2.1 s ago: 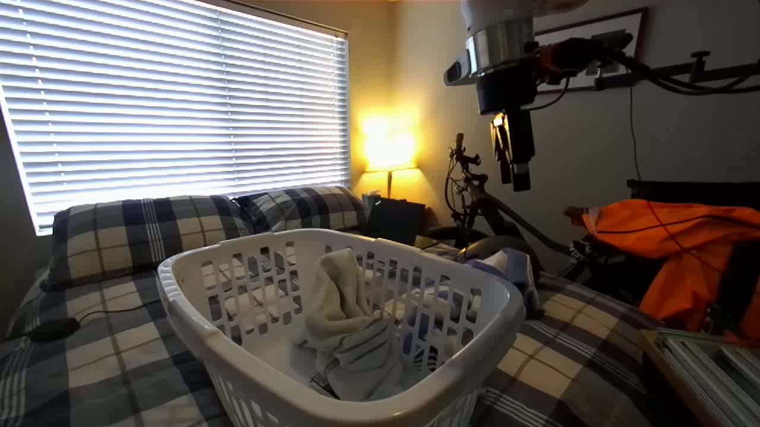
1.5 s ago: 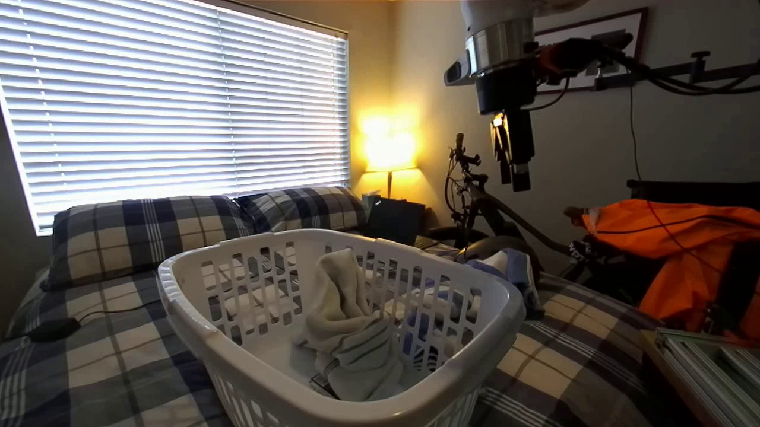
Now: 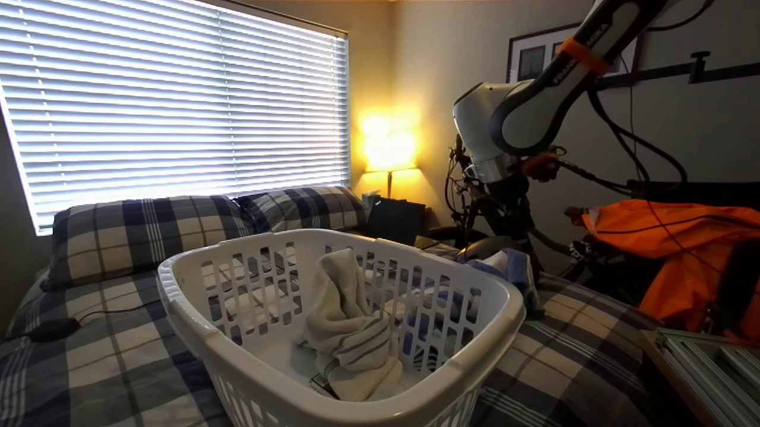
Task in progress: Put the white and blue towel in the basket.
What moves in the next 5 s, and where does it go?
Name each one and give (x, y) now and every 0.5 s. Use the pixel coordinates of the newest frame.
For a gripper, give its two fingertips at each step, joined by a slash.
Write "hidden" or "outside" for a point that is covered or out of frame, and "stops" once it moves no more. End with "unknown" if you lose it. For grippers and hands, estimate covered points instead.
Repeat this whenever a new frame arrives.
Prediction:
white and blue striped towel: (470, 297) (470, 297) (470, 297) (470, 297) (470, 297) (470, 297) (470, 297) (471, 296) (471, 292) (469, 284) (463, 272)
gripper: (530, 228)/(528, 249) (512, 231)/(511, 254) (508, 232)/(508, 255) (498, 254)/(502, 277) (494, 266)/(502, 289) (498, 277)/(505, 296) (509, 284)/(512, 291) (506, 278)/(507, 278) (503, 264)/(503, 264) (480, 223)/(480, 224) (468, 191)/(468, 192)

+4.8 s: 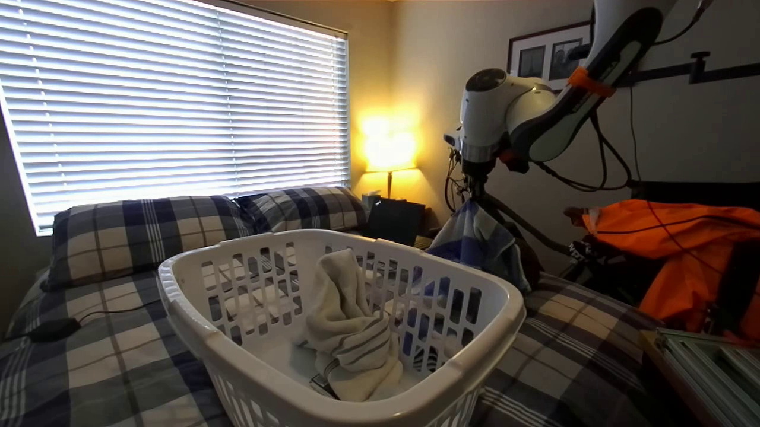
white and blue striped towel: (464, 274) (461, 270) (458, 283) (456, 292) (456, 295) (456, 296) (456, 297) (457, 295) (459, 276) (453, 251) (437, 223)
gripper: (472, 199)/(473, 199) (464, 191)/(464, 191) (466, 228)/(466, 228) (461, 259)/(462, 264) (448, 258)/(451, 271) (449, 269)/(456, 283) (457, 276)/(462, 284) (460, 267)/(461, 270) (458, 219)/(459, 222) (468, 204)/(468, 207) (456, 189)/(456, 192)

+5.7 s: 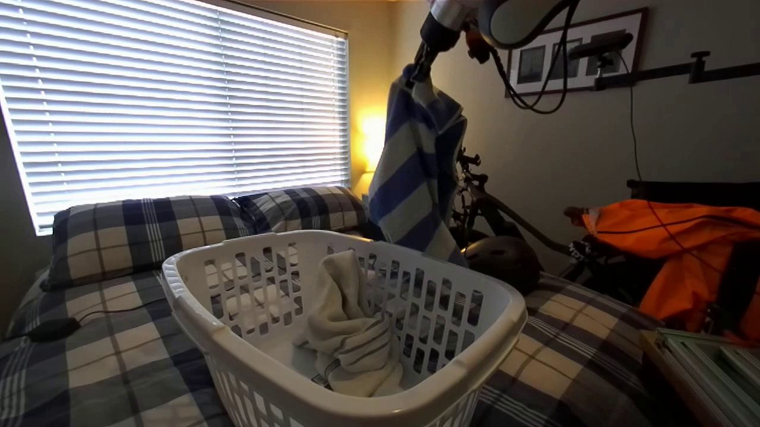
white and blue striped towel: (416, 185) (354, 159) (342, 150) (323, 155) (310, 181) (319, 236) (337, 272) (337, 295) stops
gripper: (407, 80)/(407, 83) (356, 10)/(355, 14) outside outside (237, 42)/(236, 44) (274, 174)/(275, 177) (338, 227)/(342, 240) (391, 215)/(392, 230) (395, 157)/(387, 158) (392, 156)/(383, 156) (399, 178)/(391, 176)

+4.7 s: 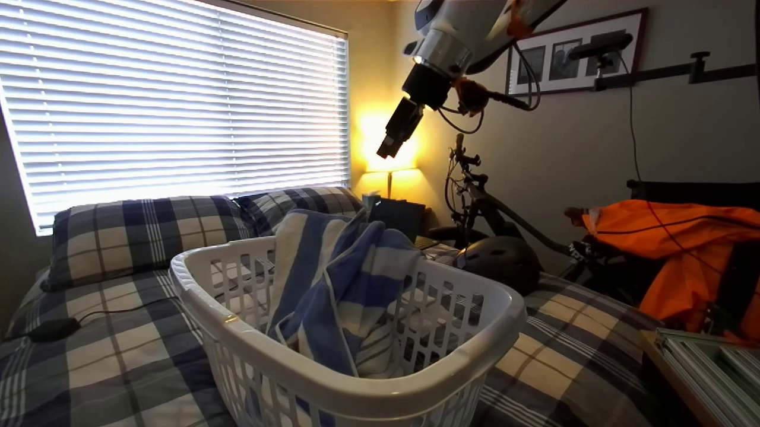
white and blue striped towel: (337, 297) (337, 297) (337, 297) (337, 297) (337, 297) (336, 297) (332, 290) (327, 283) (308, 294) (313, 323) (326, 343)
gripper: (391, 158)/(383, 159) (404, 190)/(395, 187) (408, 206)/(394, 204) (392, 222)/(377, 217) (381, 238)/(366, 233) (374, 242)/(367, 240) (363, 229)/(359, 228) (331, 211)/(329, 212) (299, 241)/(299, 242) (323, 310)/(328, 310) (393, 351)/(409, 353)

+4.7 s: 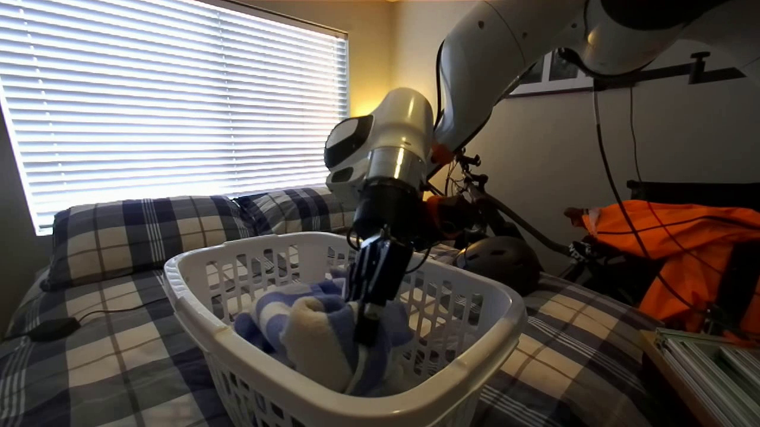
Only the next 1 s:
gripper: (362, 348)/(370, 348) (377, 287)/(395, 289) (382, 174)/(386, 176)

